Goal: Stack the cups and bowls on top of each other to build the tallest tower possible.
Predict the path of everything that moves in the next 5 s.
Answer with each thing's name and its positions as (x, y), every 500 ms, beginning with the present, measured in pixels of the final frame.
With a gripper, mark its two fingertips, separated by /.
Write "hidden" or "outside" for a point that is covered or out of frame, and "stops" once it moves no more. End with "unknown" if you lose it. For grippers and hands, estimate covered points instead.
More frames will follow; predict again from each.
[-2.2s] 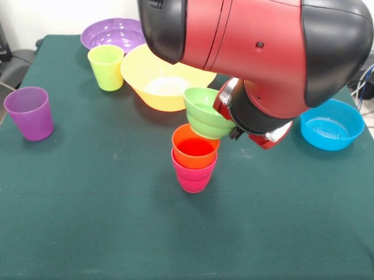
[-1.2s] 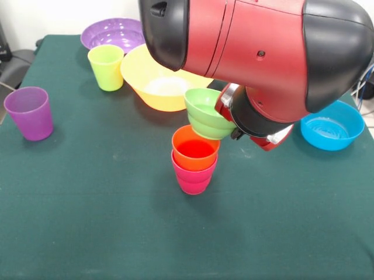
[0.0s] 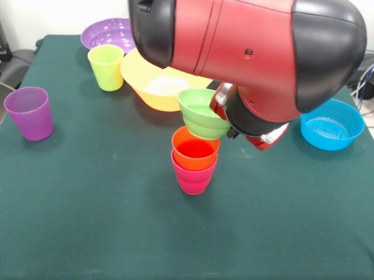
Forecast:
small green bowl: (205, 114) (195, 114) (193, 113) (196, 114) (199, 115) (191, 117) (182, 117) (185, 117) (189, 117) stops
gripper: (229, 134)/(229, 134) (219, 133)/(219, 133) (219, 132)/(219, 132) (222, 132)/(222, 132) (226, 133)/(226, 133) (219, 135)/(219, 135) (209, 136)/(209, 136) (212, 136)/(212, 136) (217, 136)/(217, 136) stops

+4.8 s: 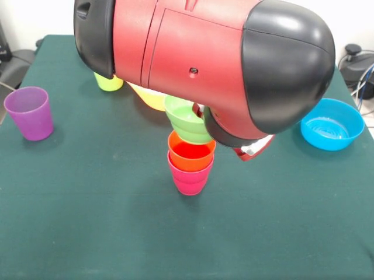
small green bowl: (192, 118) (191, 118) (182, 119) (176, 120) (175, 121) (181, 122) (192, 124) (194, 125) stops
gripper: (219, 136)/(219, 136) (219, 137)/(219, 137) (208, 139)/(208, 139) (205, 140)/(205, 140) (206, 140)/(206, 140) (214, 141)/(214, 141) (224, 143)/(224, 143) (226, 144)/(226, 144) (225, 144)/(225, 144) (225, 143)/(225, 143) (224, 141)/(224, 141)

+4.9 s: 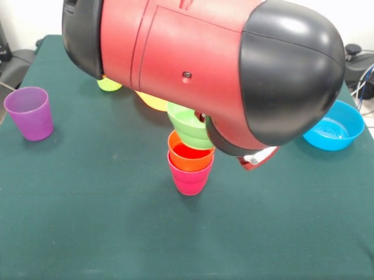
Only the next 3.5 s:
small green bowl: (195, 123) (198, 121) (195, 123) (181, 134) (169, 141) (171, 144) (176, 143) (184, 140)
gripper: (223, 142)/(223, 142) (225, 140)/(225, 140) (223, 142)/(223, 142) (209, 155)/(209, 155) (200, 161)/(200, 161) (203, 162)/(203, 162) (208, 162)/(208, 162) (218, 157)/(218, 157)

